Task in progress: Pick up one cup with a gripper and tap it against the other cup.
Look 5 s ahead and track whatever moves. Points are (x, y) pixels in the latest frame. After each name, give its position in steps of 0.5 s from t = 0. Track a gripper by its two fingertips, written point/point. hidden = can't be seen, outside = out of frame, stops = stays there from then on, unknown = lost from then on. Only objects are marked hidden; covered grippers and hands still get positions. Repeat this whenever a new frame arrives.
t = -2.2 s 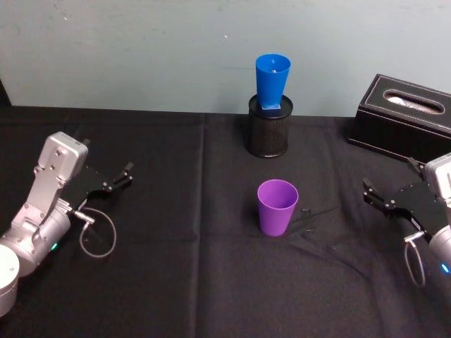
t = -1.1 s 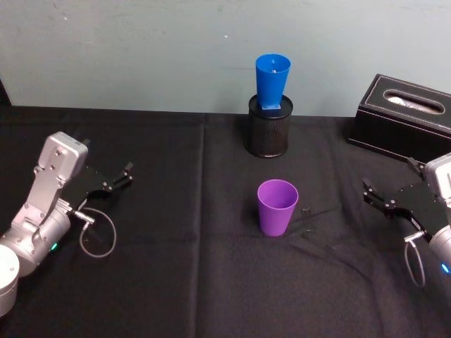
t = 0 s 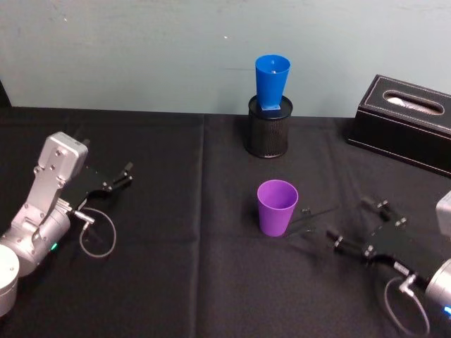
purple plastic cup: (277, 207) (277, 207) (277, 207) (276, 207) (276, 206) (275, 205) (277, 182) (280, 150) stops
robot's right gripper: (329, 230)/(362, 202) (288, 244)/(315, 214) (269, 225)/(296, 197) (254, 214)/(281, 188) (252, 212)/(279, 186) (255, 208)/(276, 188) (255, 177)/(276, 157) (256, 147)/(278, 128) stops

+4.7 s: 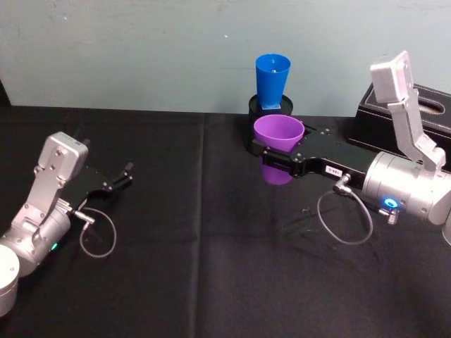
purple plastic cup: (278, 148) (278, 148) (278, 148) (278, 148) (278, 148) (278, 148) (278, 148) (278, 148) (278, 148) (280, 142) (281, 128)
robot's right gripper: (254, 146)/(277, 127) (254, 146)/(277, 127) (254, 146)/(277, 127) (254, 146)/(277, 127) (254, 146)/(277, 127) (254, 146)/(277, 127) (254, 146)/(277, 127) (254, 146)/(277, 127) (254, 146)/(277, 127) (254, 147)/(277, 127) (261, 121)/(284, 104)

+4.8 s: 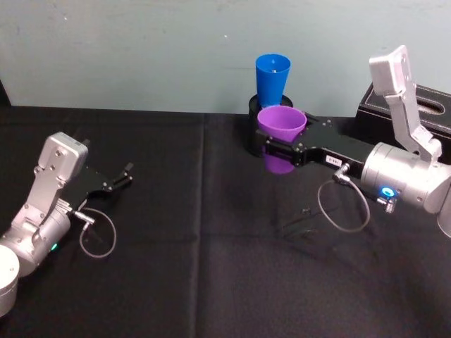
purple plastic cup: (281, 138) (280, 113) (278, 94) (278, 87) (279, 85) (280, 82) (280, 78) (281, 75) (281, 72) stops
robot's right gripper: (258, 135)/(281, 117) (260, 106)/(282, 92) (257, 87)/(280, 75) (258, 81)/(281, 70) (259, 79)/(281, 68) (258, 74)/(281, 63) (260, 72)/(283, 61) (261, 68)/(284, 57) (262, 65)/(285, 54) stops

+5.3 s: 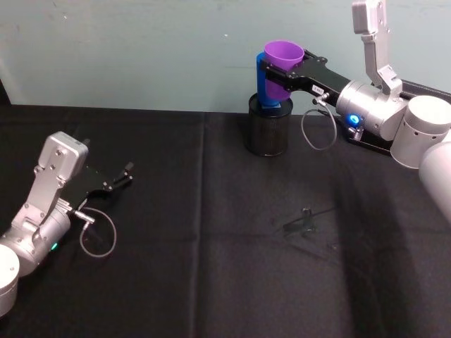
purple plastic cup: (282, 69) (282, 69) (282, 69) (282, 69) (282, 69) (280, 75) (284, 91) (289, 116) (292, 142) (290, 158) (290, 157)
robot's right gripper: (262, 64)/(285, 53) (262, 64)/(285, 53) (262, 64)/(285, 53) (262, 64)/(285, 53) (262, 64)/(285, 53) (260, 67)/(282, 56) (264, 88)/(285, 75) (271, 110)/(291, 94) (270, 144)/(288, 124) (268, 157)/(286, 137) (268, 157)/(287, 137)

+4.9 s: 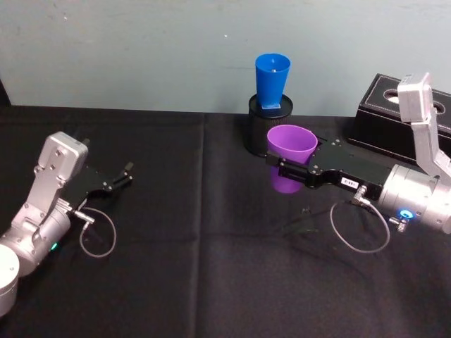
purple plastic cup: (290, 157) (290, 157) (290, 156) (290, 156) (290, 156) (288, 173) (284, 198) (281, 217) (280, 221) stops
robot's right gripper: (268, 157)/(287, 137) (269, 156)/(287, 136) (268, 156)/(287, 136) (268, 156)/(287, 136) (268, 156)/(287, 136) (265, 173)/(284, 153) (264, 202)/(282, 180) (261, 222)/(277, 199) (260, 224)/(277, 202) (258, 228)/(280, 198) (262, 196)/(286, 167)

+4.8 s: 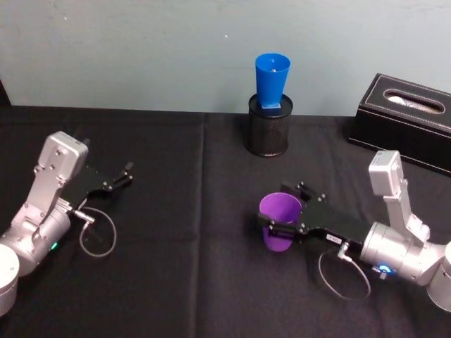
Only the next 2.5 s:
robot's right gripper: (258, 218)/(281, 188) (292, 152)/(324, 136) (316, 163)/(354, 156) stops

